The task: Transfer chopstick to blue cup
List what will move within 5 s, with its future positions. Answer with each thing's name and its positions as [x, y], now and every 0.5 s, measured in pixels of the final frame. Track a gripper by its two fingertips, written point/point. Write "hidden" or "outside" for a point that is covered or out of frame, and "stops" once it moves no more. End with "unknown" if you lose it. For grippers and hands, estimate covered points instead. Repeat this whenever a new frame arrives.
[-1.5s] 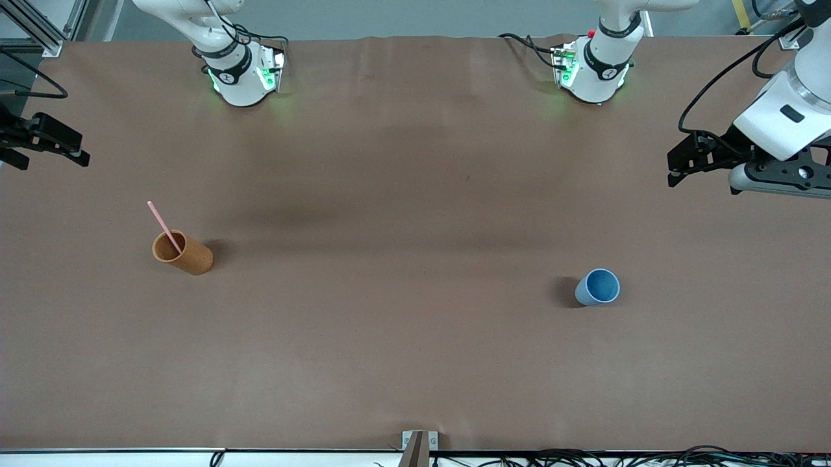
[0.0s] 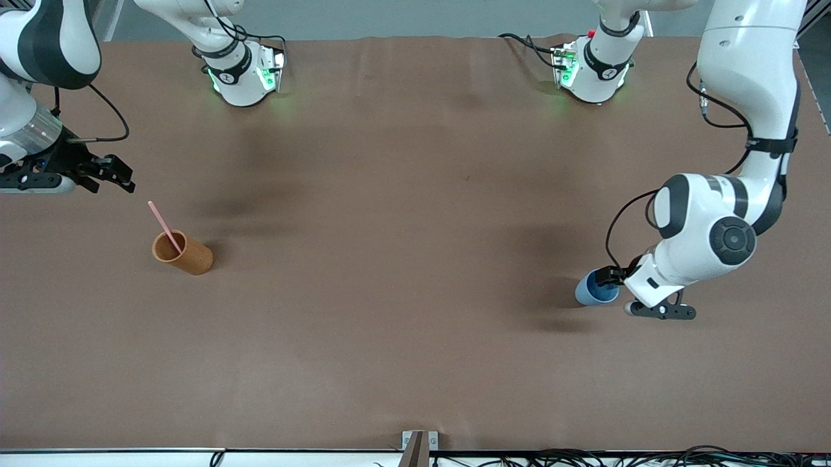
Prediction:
pink chopstick: [169, 235] [169, 235] [169, 235] [168, 235] [162, 231] [156, 228] [175, 220] [230, 206] [285, 194] [348, 197] [412, 200]
blue cup: [597, 288] [596, 288] [590, 290] [527, 271] [493, 258] [458, 244] [439, 236] stops
robot's left gripper: [601, 283]/[638, 286] [593, 292]/[623, 294] [606, 294]/[609, 294] [534, 270]/[536, 270] [453, 232]/[455, 232] [449, 235]/[451, 234] [444, 235]/[459, 232] [475, 241]/[514, 234] [619, 217]/[670, 220] [663, 201]/[717, 207] [671, 194]/[727, 200]
robot's right gripper: [96, 189]/[131, 189] [118, 201]/[145, 201] [135, 207]/[154, 206] [143, 206]/[156, 206] [148, 206]/[156, 206] [146, 205]/[150, 205] [106, 175]/[110, 175] [123, 159]/[127, 160] [275, 159]/[279, 161] [388, 177]/[392, 179] [422, 172]/[425, 173]

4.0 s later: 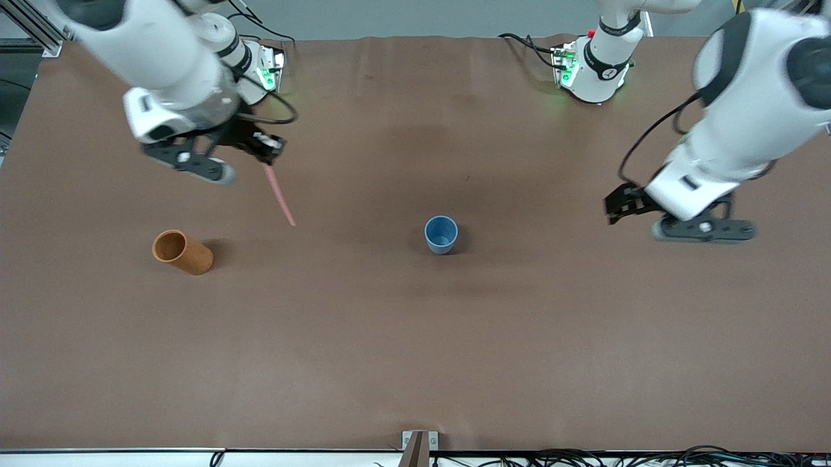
pink chopstick: [280, 193] [344, 197] [408, 200] [438, 200] [446, 202] [443, 212] [432, 214] stops
robot's left gripper: [612, 220]/[662, 222] [663, 200]/[717, 207] [671, 195]/[727, 201] [674, 191]/[729, 197] [677, 191]/[733, 197] stops
robot's right gripper: [266, 158]/[270, 160] [384, 177]/[388, 178] [421, 172]/[424, 174] [435, 166]/[439, 167] [443, 168]/[447, 169] [438, 175]/[453, 180] [378, 177]/[418, 193] [241, 171]/[285, 185] [144, 158]/[187, 165] [16, 159]/[67, 163] outside/[38, 154]

